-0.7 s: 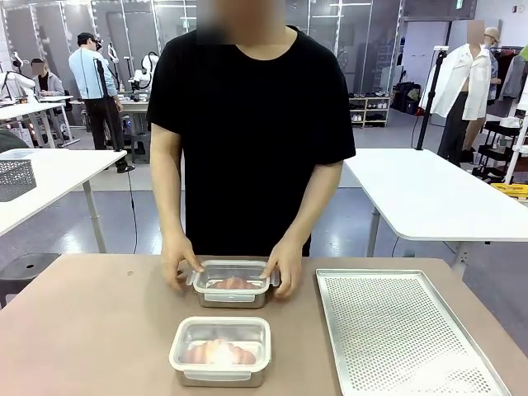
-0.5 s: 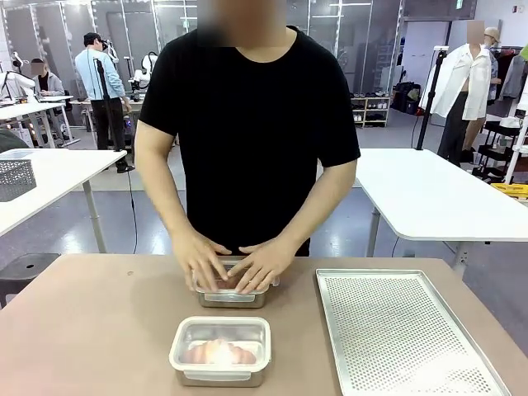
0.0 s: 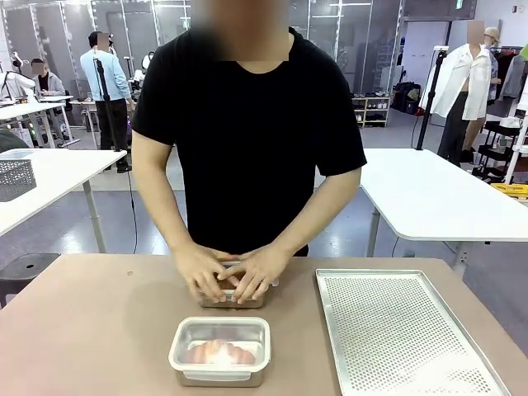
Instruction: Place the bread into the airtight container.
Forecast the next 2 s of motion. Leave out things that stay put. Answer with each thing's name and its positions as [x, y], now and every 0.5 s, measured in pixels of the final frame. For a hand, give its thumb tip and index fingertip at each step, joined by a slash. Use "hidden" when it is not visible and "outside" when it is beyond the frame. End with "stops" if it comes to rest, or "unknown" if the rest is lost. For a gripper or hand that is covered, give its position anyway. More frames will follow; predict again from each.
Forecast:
human hand on the left: [237, 257]/[224, 299] [198, 257]/[193, 289] [170, 252]/[166, 271] [180, 246]/[171, 252] [205, 247]/[200, 254]
human hand on the right: [237, 257]/[219, 278] [284, 243]/[284, 262] [327, 227]/[339, 243] [316, 229]/[318, 240] [291, 247]/[295, 253]

